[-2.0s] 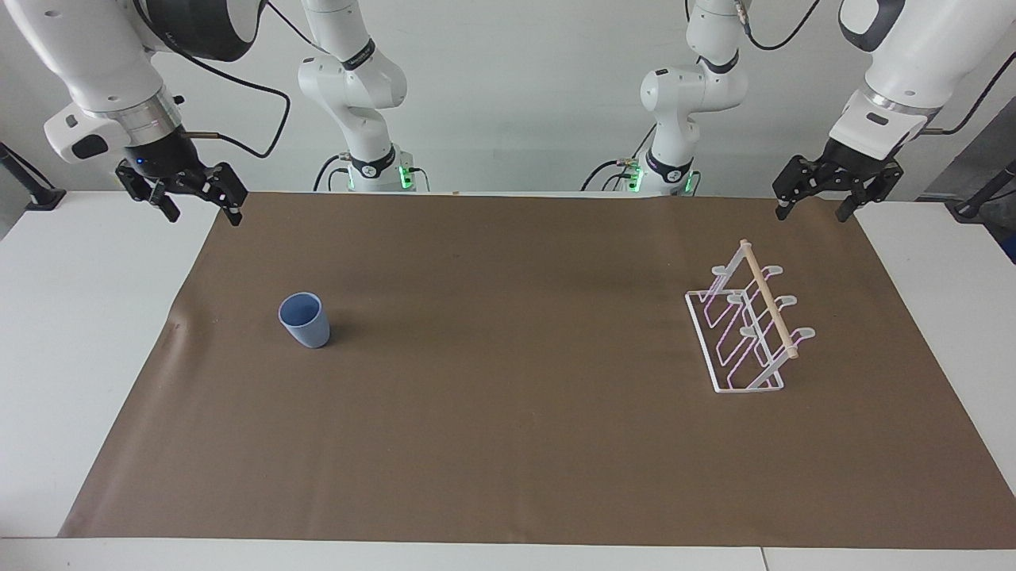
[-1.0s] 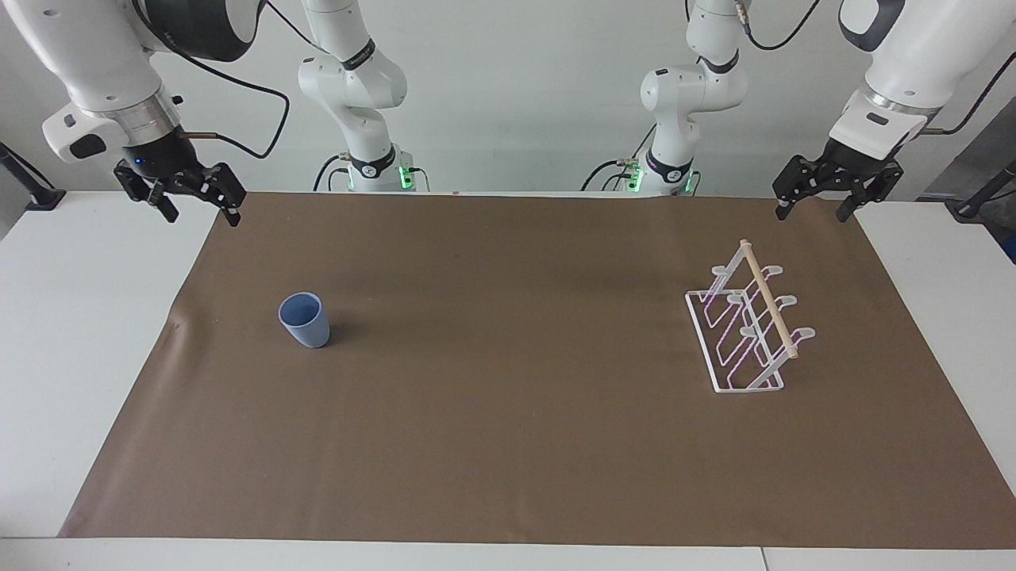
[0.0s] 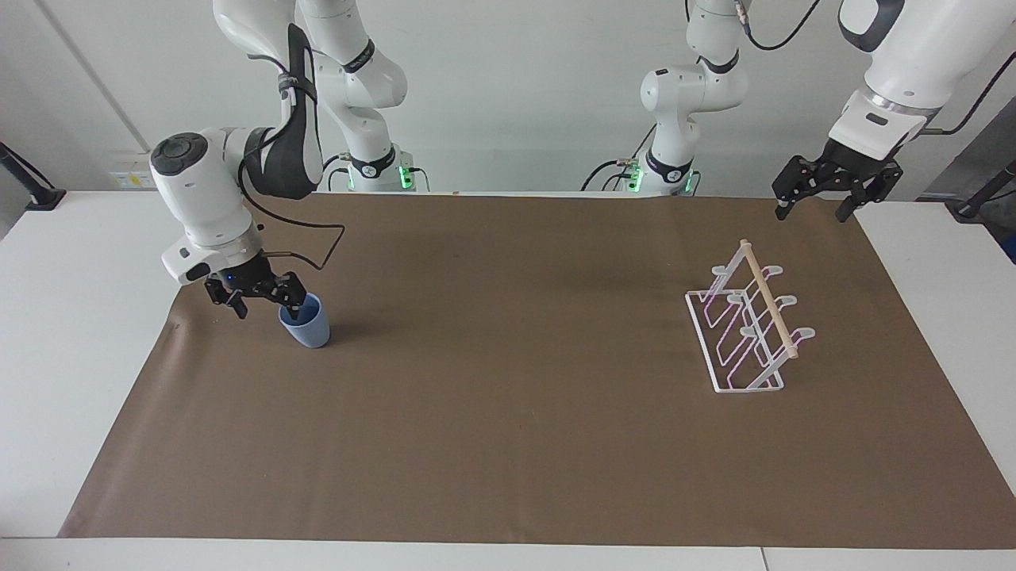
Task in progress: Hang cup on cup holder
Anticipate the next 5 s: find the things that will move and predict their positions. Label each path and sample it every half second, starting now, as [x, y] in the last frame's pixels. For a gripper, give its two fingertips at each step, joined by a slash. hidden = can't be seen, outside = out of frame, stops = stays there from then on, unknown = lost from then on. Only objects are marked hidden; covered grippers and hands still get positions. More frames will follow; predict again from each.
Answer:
blue cup: [305, 320] [305, 320] [305, 320] [305, 320] [305, 320] [308, 322] [316, 325] [359, 319] [481, 279] [542, 248] [604, 221]
robot's left gripper: [782, 216]/[838, 217] [782, 216]/[838, 217] [782, 216]/[838, 217] [782, 216]/[838, 218] [782, 216]/[838, 218] [782, 216]/[838, 218] [782, 216]/[838, 217] [770, 197]/[822, 199] [760, 188]/[790, 188] [746, 195]/[743, 192] [732, 218]/[704, 204]
robot's right gripper: [244, 315]/[292, 316] [256, 322]/[303, 322] [262, 324]/[308, 325] [262, 322]/[307, 323] [271, 325]/[303, 326] [288, 326]/[292, 326] [292, 327]/[294, 327] [363, 323]/[366, 322] [455, 292]/[457, 290] [534, 254]/[536, 252] [581, 234]/[583, 232]

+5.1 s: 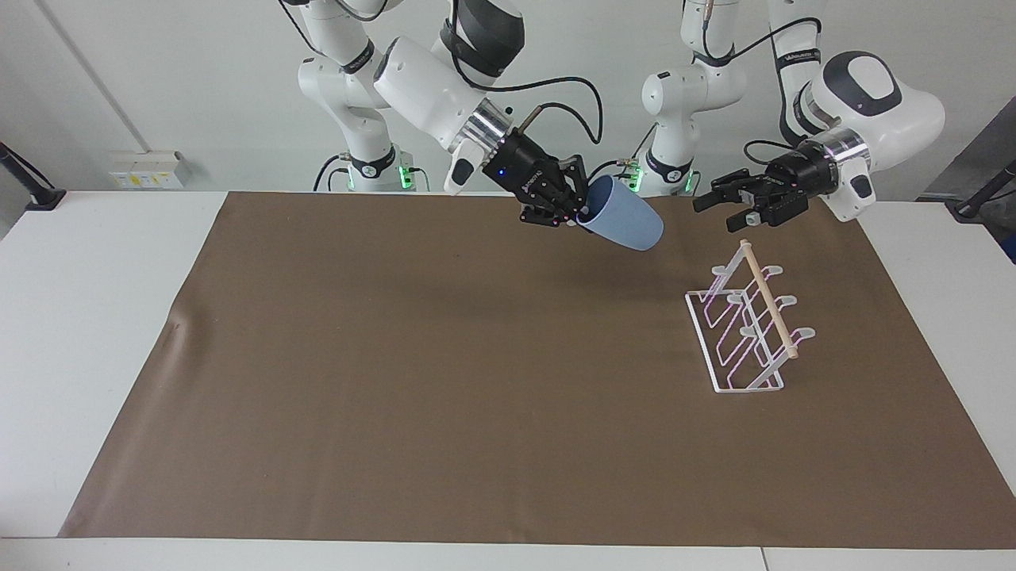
blue cup: [621, 214] [638, 197] [640, 197] [640, 197] [640, 197] [640, 197] [644, 198] [646, 198] [676, 215] [713, 235] [734, 235]
robot's left gripper: [731, 224]/[699, 207] [693, 224]/[663, 206] [679, 219]/[652, 201] [675, 217]/[646, 199] [660, 218]/[633, 201] [660, 217]/[636, 204] [663, 218]/[639, 204] [665, 223]/[643, 210] [694, 241]/[679, 231] [723, 249]/[722, 243] [740, 241]/[758, 236]
robot's right gripper: [591, 230]/[593, 228] [615, 212]/[617, 210] [616, 212]/[618, 210] [616, 212]/[618, 210] [615, 213]/[618, 211] [615, 213]/[618, 211] [612, 215]/[618, 210] [592, 225]/[625, 197] [568, 239]/[607, 206] [481, 292]/[521, 268] [374, 311]/[427, 301]

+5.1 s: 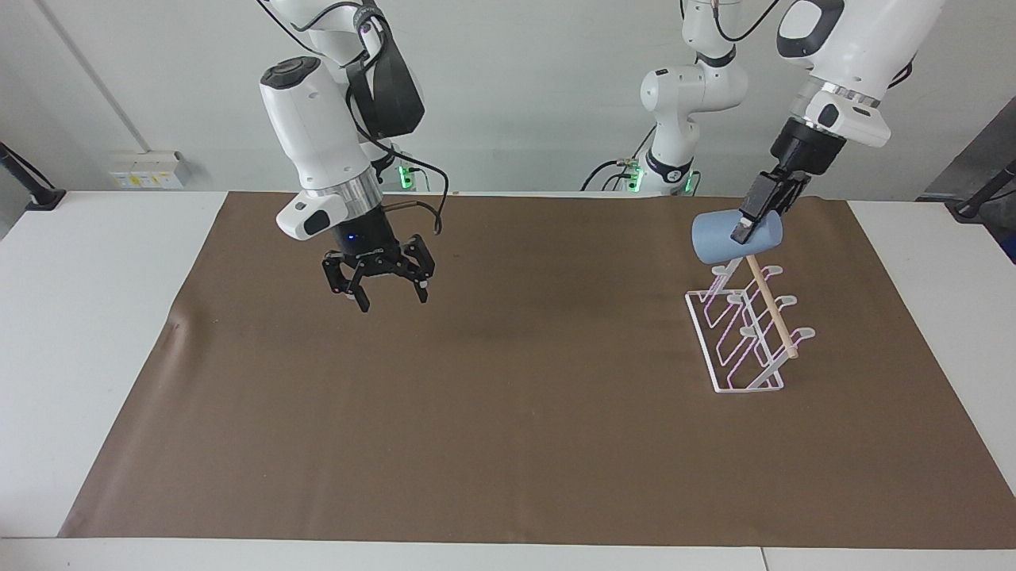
blue cup: [737, 235] [755, 279] [770, 327] [772, 339] [770, 342] [765, 343] [753, 343] [739, 340] [740, 339] [738, 343] [730, 347]
robot's left gripper: [742, 241]/[761, 236] [768, 290]/[795, 284] [768, 334]/[799, 326] [767, 347]/[799, 338] [761, 350]/[793, 342] [758, 351]/[790, 343] [759, 345]/[800, 335] [773, 328]/[815, 317] [775, 291]/[819, 279] [775, 233]/[829, 227] [775, 210]/[833, 210]
robot's right gripper: [368, 308]/[421, 299] [285, 275]/[340, 273] [245, 236]/[299, 239] [237, 226]/[291, 232] [235, 221]/[289, 227] [221, 222]/[273, 230] [211, 226]/[266, 231] [206, 231]/[262, 235] stops

